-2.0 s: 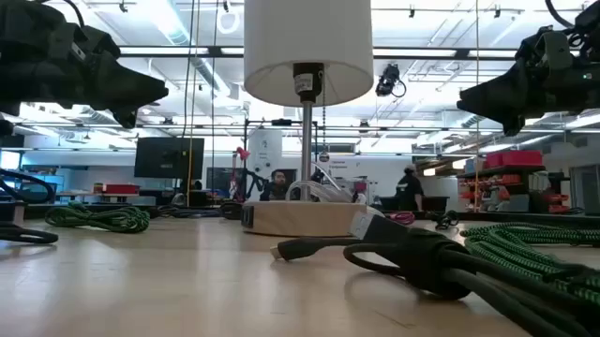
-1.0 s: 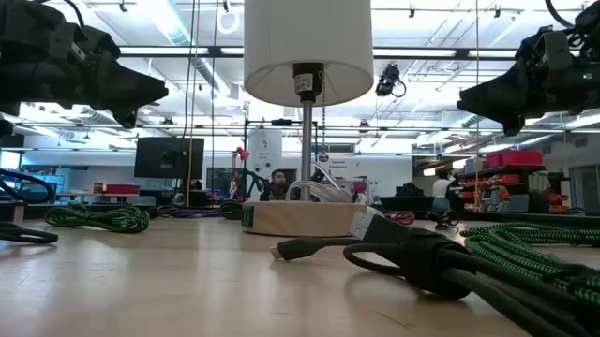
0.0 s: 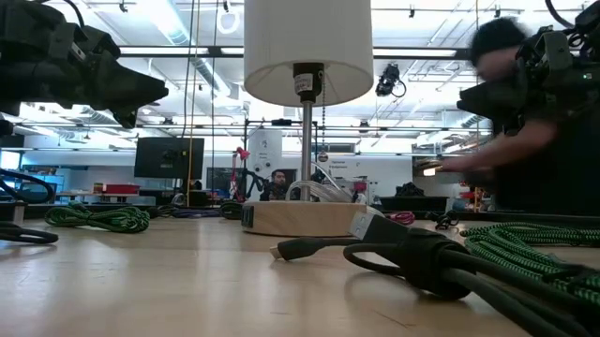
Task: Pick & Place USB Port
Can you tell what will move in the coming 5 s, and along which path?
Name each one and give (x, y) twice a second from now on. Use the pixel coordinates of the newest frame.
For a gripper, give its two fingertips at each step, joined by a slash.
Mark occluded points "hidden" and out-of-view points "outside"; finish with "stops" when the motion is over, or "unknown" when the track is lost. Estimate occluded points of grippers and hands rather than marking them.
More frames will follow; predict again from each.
robot's right gripper: (458, 96)/(455, 105) (458, 96)/(455, 105) (458, 96)/(455, 105) (458, 90)/(455, 99) (459, 62)/(459, 71) (433, 143)/(440, 149) (386, 167)/(400, 172) (364, 199)/(383, 201) (370, 207)/(388, 208) (380, 216)/(396, 216) (392, 218)/(393, 218)

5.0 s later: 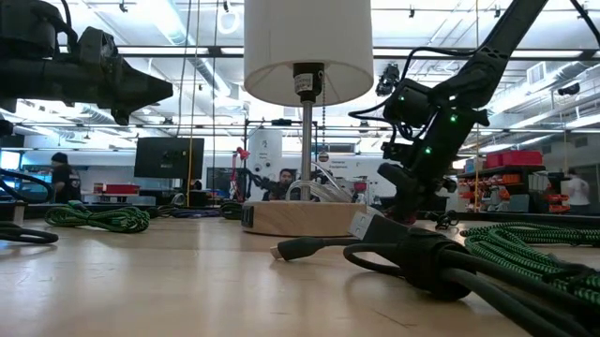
pink coiled cable: (397, 218) (397, 179) (527, 139) hidden hidden hidden hidden hidden hidden hidden hidden
robot's left gripper: (172, 91)/(171, 87) (172, 92)/(171, 87) (172, 92)/(171, 87) (171, 91)/(169, 85) (171, 91)/(169, 85) (171, 93)/(169, 87) (170, 101)/(169, 95) stops
robot's right gripper: (392, 218)/(393, 218) (420, 170)/(421, 170) (592, 104)/(592, 105) outside outside outside outside outside outside outside outside

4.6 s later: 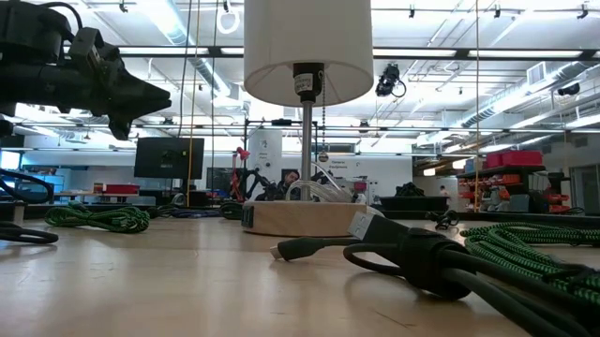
green braided cable: (538, 234) (538, 234) (538, 234) (538, 234) (544, 221) (585, 158) hidden hidden hidden hidden hidden
robot's right gripper: outside outside (551, 184)/(539, 186) (545, 253)/(528, 236) (562, 261)/(560, 259) outside outside outside outside outside outside

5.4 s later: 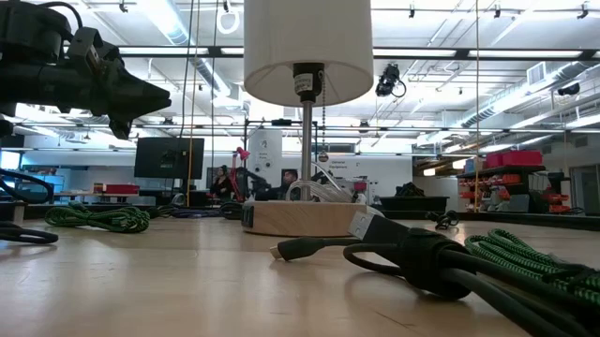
robot's left gripper: (169, 103)/(168, 97) (169, 103)/(167, 97) (169, 103)/(168, 97) (169, 103)/(167, 97) (169, 104)/(168, 98) (170, 104)/(168, 98) (170, 104)/(168, 98) (170, 104)/(168, 98) (170, 104)/(168, 98) (169, 100)/(167, 93) (142, 19)/(132, 6)
robot's right gripper: outside outside outside (498, 161)/(499, 159) (494, 184)/(502, 184) (457, 194)/(471, 198) (424, 187)/(448, 198) (422, 207)/(452, 218) (425, 223)/(450, 230) (431, 212)/(431, 212) (427, 56)/(427, 56)

